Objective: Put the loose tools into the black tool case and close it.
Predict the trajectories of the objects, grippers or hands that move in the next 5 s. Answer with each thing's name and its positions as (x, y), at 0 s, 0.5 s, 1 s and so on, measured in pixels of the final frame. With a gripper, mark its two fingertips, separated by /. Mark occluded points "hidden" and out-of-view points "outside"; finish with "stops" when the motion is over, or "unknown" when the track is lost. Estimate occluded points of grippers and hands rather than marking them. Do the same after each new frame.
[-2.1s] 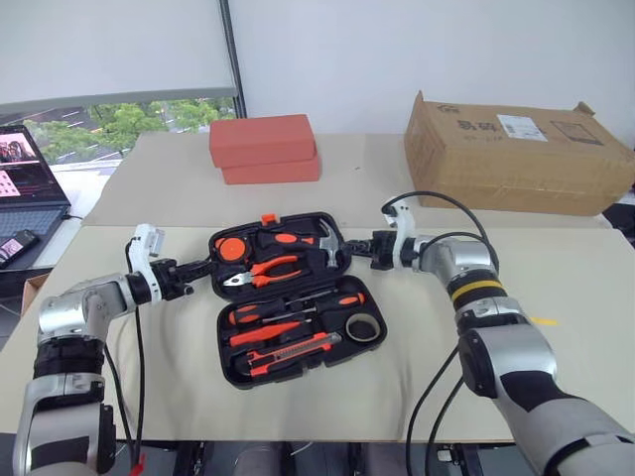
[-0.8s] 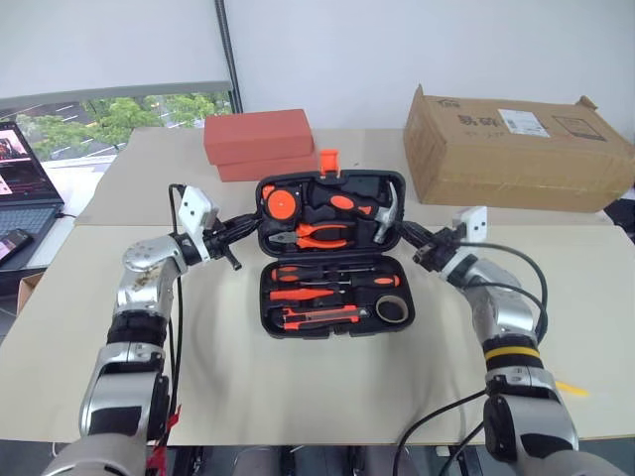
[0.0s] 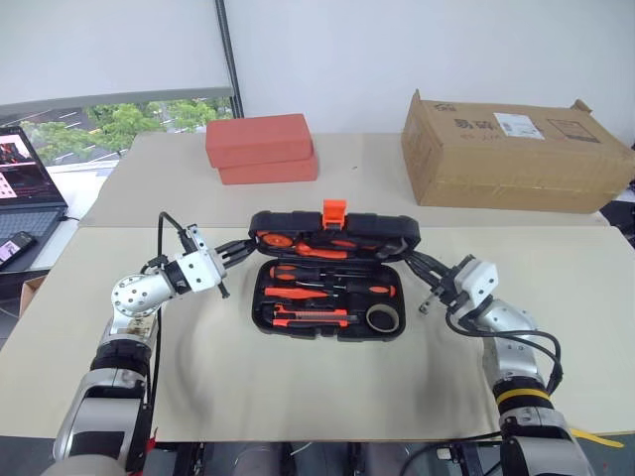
black tool case: (331, 275) (331, 299) (335, 297) (332, 278) (328, 259) (326, 247) (325, 247) (320, 247) stops
left gripper: (255, 240)/(256, 245) (195, 264)/(204, 306) (254, 206)/(273, 248) (288, 206)/(305, 242) (312, 217)/(326, 247) (325, 224)/(338, 250) (325, 224)/(337, 250) stops
right gripper: (406, 251)/(403, 256) (456, 320)/(446, 345) (377, 346)/(372, 373) (364, 312)/(355, 334) (365, 282)/(351, 300) (363, 262)/(346, 275) (359, 265)/(345, 276) (352, 267)/(337, 276) (348, 271)/(330, 280) (351, 274)/(331, 287) (341, 276)/(332, 282)

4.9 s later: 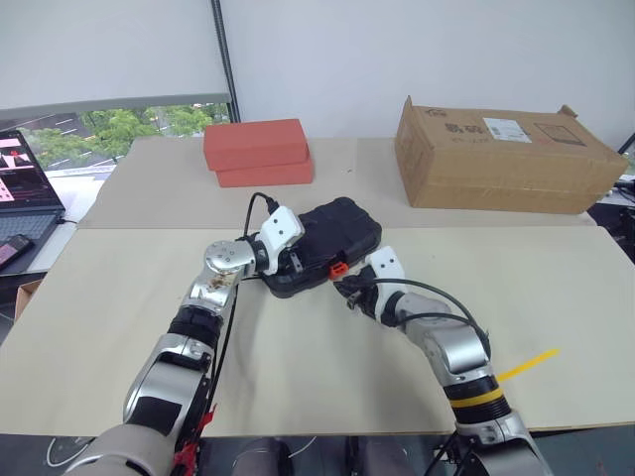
left gripper: (321, 227)/(333, 253) (321, 227)/(333, 253) (321, 227)/(333, 253) (320, 227)/(332, 253) (320, 227)/(332, 253) (320, 227)/(332, 253) (317, 225)/(329, 250) (315, 223)/(326, 248) (307, 216)/(321, 242) (300, 208)/(317, 235) (298, 207)/(315, 234)
right gripper: (340, 278)/(333, 284) (345, 270)/(327, 278) (344, 269)/(330, 277) (344, 266)/(329, 275) (350, 270)/(327, 278) (338, 276)/(335, 280) (336, 267)/(333, 271) (334, 259)/(331, 263) (341, 259)/(338, 263) (342, 264)/(339, 267) (328, 254)/(325, 258)

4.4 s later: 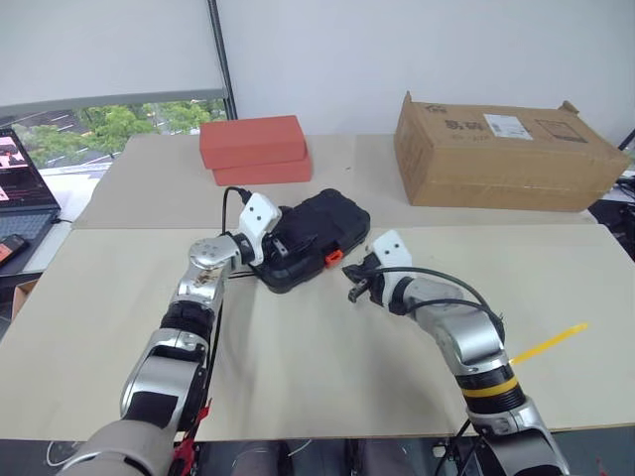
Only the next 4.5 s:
left gripper: (301, 208)/(317, 235) (299, 207)/(315, 234) (296, 206)/(313, 233) (296, 205)/(313, 232) (296, 205)/(313, 232) (293, 205)/(310, 232) (294, 208)/(310, 236) (281, 223)/(299, 253) (246, 257)/(269, 285) (220, 288)/(247, 313)
right gripper: (344, 266)/(341, 269) (331, 256)/(328, 260) (317, 247)/(314, 251) (326, 246)/(321, 251) (343, 258)/(332, 268) (341, 255)/(336, 261) (331, 252)/(328, 256) (339, 256)/(332, 265) (382, 264)/(367, 285) (410, 275)/(388, 302)

